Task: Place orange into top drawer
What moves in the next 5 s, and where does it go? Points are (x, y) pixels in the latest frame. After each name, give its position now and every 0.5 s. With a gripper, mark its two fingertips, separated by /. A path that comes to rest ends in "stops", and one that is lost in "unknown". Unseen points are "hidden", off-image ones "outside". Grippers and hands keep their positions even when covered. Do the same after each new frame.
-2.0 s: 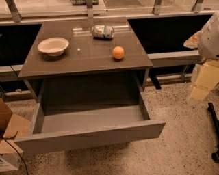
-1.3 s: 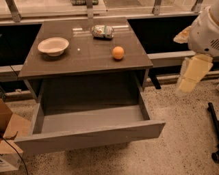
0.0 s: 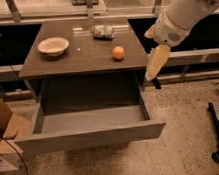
orange: (118, 53) (118, 53) (118, 53) (118, 53) (118, 53) (118, 53) (118, 53) (111, 50) (95, 46) (74, 49) (66, 53)
robot gripper with yellow fingers: (149, 79)/(145, 35) (142, 78)/(141, 38) (134, 72)/(135, 37) (129, 70)/(130, 38) (124, 69)/(126, 40) (119, 65)/(121, 43) (114, 59)/(114, 49) (107, 57)/(107, 46) (91, 53)/(90, 43) (71, 58)/(68, 45) (62, 62)/(59, 49)

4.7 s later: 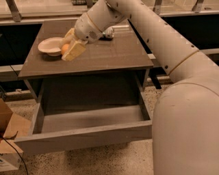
orange: (67, 50) (65, 55) (60, 69) (53, 89) (51, 109) (56, 119) (57, 122) (58, 118) (60, 104) (61, 96) (60, 96)
robot gripper with yellow fingers: (64, 59)/(61, 46) (62, 63)/(57, 50) (56, 78)/(53, 65) (50, 97)/(47, 85) (47, 118)/(44, 106) (51, 127)/(51, 115) (53, 130)/(53, 119) (53, 125)/(53, 114) (55, 112)/(55, 101) (56, 103)/(56, 92) (55, 103)/(55, 92)

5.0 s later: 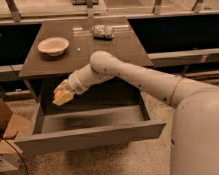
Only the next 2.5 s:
orange: (60, 96) (58, 104) (59, 111) (62, 114) (66, 116) (68, 116)
robot gripper with yellow fingers: (55, 103)/(55, 92) (53, 111)/(53, 100) (53, 118)/(54, 108) (57, 121)/(58, 111) (61, 123)/(62, 112) (64, 123)/(64, 112)

